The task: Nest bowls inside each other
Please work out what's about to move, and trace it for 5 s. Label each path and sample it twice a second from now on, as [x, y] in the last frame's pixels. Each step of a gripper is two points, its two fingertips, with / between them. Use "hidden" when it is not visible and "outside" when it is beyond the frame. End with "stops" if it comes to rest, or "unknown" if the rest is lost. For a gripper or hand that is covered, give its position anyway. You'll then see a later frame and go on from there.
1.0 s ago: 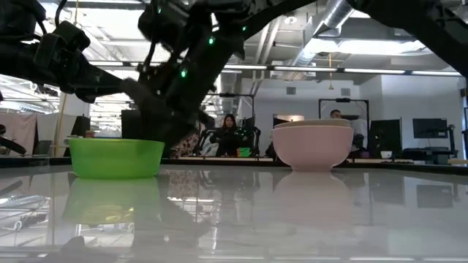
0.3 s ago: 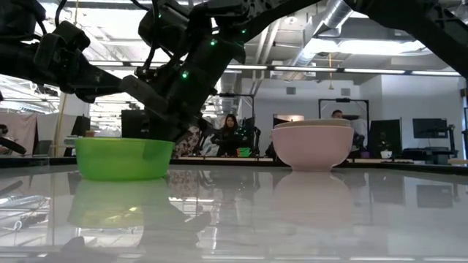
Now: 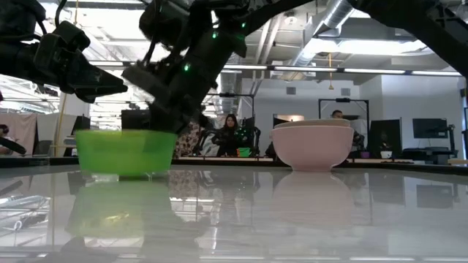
green plastic bowl: [126, 153] [205, 82] [282, 78] [293, 99] [305, 119] [311, 131] stops
robot's right gripper: [151, 145]/[151, 145] [215, 88]/[215, 88] [289, 85]/[289, 85] [309, 108]/[309, 108] [319, 125]/[319, 125] [322, 131]/[322, 131] [319, 130]/[319, 130] [322, 131]/[323, 131] [319, 131]/[325, 132] [314, 117]/[323, 119] [312, 108]/[320, 110]

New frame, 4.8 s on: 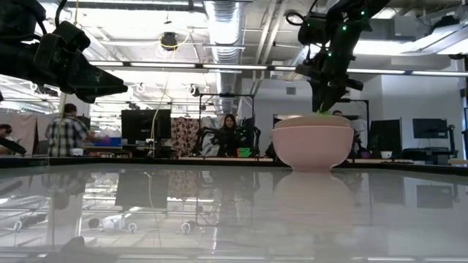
robot's right gripper: [314, 112]/[323, 114] [315, 111]/[317, 112] [294, 76]/[295, 76] [302, 8]/[302, 8] [302, 16]/[301, 16] [345, 46]/[344, 47] [364, 65]/[364, 65] [367, 84]/[365, 87] [369, 96]/[368, 98] stops

